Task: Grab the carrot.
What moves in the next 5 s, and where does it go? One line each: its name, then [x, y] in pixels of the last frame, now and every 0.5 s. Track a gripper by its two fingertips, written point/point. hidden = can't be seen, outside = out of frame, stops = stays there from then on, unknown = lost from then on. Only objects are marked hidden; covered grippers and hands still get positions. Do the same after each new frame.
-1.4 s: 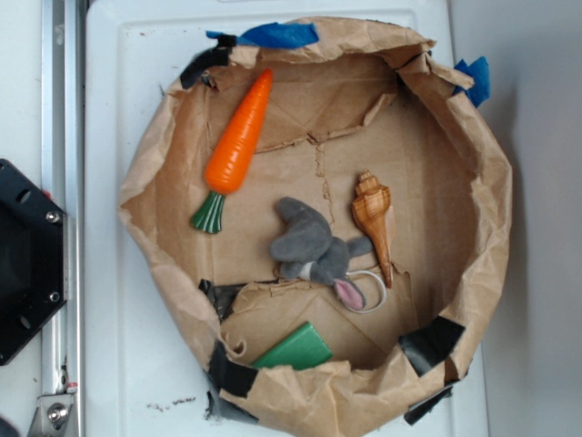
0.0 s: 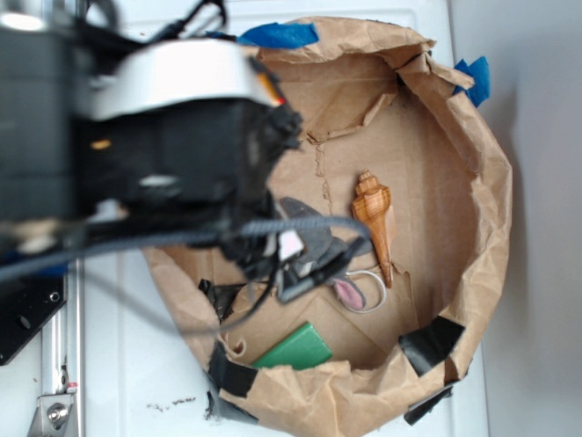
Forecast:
orange toy carrot: hidden [235, 152] [235, 152] [235, 152] [235, 152] [235, 152] [235, 152] [241, 156] [244, 162] [244, 167] [247, 166]
robot's right gripper: [211, 117]/[273, 217] [219, 110]/[280, 205] [263, 135]/[321, 219] [236, 155]/[294, 224] [228, 147]/[283, 212] [204, 104]/[262, 168] [216, 106]/[271, 167] [247, 106]/[298, 163] [260, 122]/[300, 174] [265, 129]/[295, 170] [273, 114]/[300, 167]

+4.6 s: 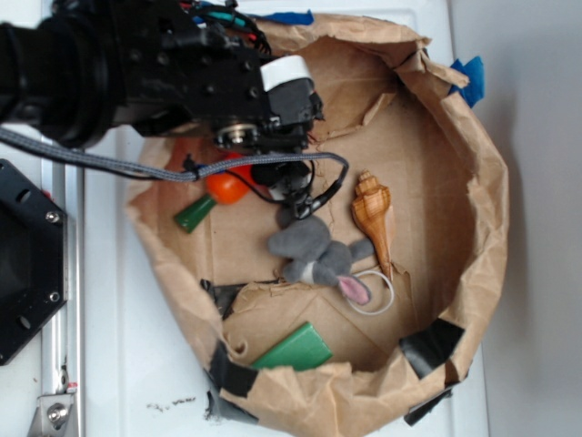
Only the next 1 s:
orange toy carrot: [244, 168] [251, 165] [267, 171]
robot's right gripper: [260, 130]/[289, 172] [279, 106]/[306, 163] [301, 119]/[328, 189]

